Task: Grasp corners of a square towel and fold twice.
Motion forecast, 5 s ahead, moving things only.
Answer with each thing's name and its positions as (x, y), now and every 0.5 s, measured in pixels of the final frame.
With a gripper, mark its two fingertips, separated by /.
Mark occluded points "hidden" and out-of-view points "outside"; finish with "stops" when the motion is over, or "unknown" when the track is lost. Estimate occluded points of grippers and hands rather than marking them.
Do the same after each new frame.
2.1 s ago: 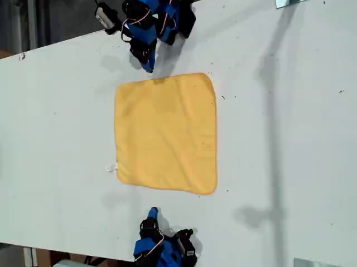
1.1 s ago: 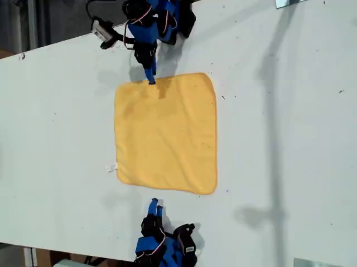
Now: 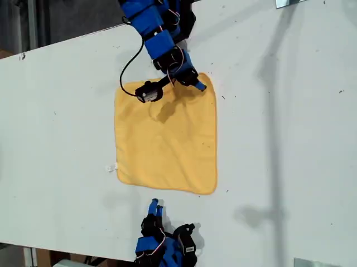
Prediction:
yellow square towel: (167, 133) (169, 136) (169, 137) (169, 137) (170, 138) (170, 138) (158, 138) (142, 138) (121, 139) (125, 138) (129, 138)
left gripper: (204, 89)/(197, 82) (210, 99)/(205, 91) (210, 102)/(208, 98) (210, 102)/(208, 98) (210, 101)/(208, 98) (208, 101)/(206, 97) (177, 100)/(177, 97) (141, 99)/(143, 96) (99, 98)/(102, 96) (111, 97)/(113, 94) (126, 97)/(127, 94)
right gripper: (155, 200)/(160, 206) (156, 200)/(161, 206) (166, 199)/(170, 207) (190, 185)/(195, 198) (199, 187)/(202, 196) (206, 189)/(208, 193) (176, 183)/(178, 186) (140, 183)/(142, 185) (96, 191)/(99, 193) (105, 186)/(108, 188) (116, 187)/(119, 189)

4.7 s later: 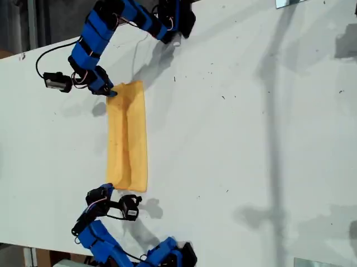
yellow square towel: (127, 137) (130, 138) (131, 137) (131, 135) (132, 135) (132, 135) (132, 134) (132, 134) (130, 132) (127, 128) (124, 124)
left gripper: (114, 95)/(116, 93) (131, 98)/(133, 95) (136, 97)/(138, 94) (129, 94)/(131, 92) (134, 101)/(132, 89) (136, 108)/(134, 87) (127, 103)/(127, 80) (131, 99)/(131, 76) (128, 102)/(128, 84) (120, 106)/(121, 96) (112, 111)/(114, 107)
right gripper: (109, 184)/(112, 186) (119, 188)/(122, 191) (133, 185)/(135, 188) (135, 184)/(138, 186) (136, 179)/(139, 189) (137, 174)/(141, 190) (136, 184)/(143, 201) (142, 197)/(150, 211) (145, 202)/(152, 214) (144, 204)/(152, 214) (144, 205)/(151, 214)

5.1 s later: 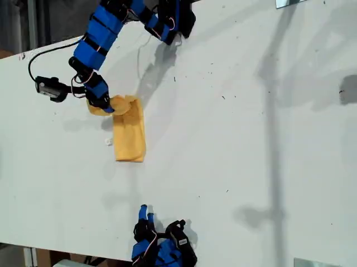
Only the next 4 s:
yellow square towel: (123, 123) (125, 130) (127, 137) stops
left gripper: (111, 111)/(113, 109) (118, 132)/(119, 128) (124, 154)/(124, 148) (128, 156)/(124, 143) (135, 115)/(134, 106) (144, 79)/(145, 73) (155, 77)/(158, 71) stops
right gripper: (144, 205)/(151, 214) (144, 205)/(151, 214) (144, 205)/(151, 214) (144, 205)/(151, 214) (145, 205)/(152, 213) (148, 204)/(154, 212) (155, 201)/(160, 209) stops

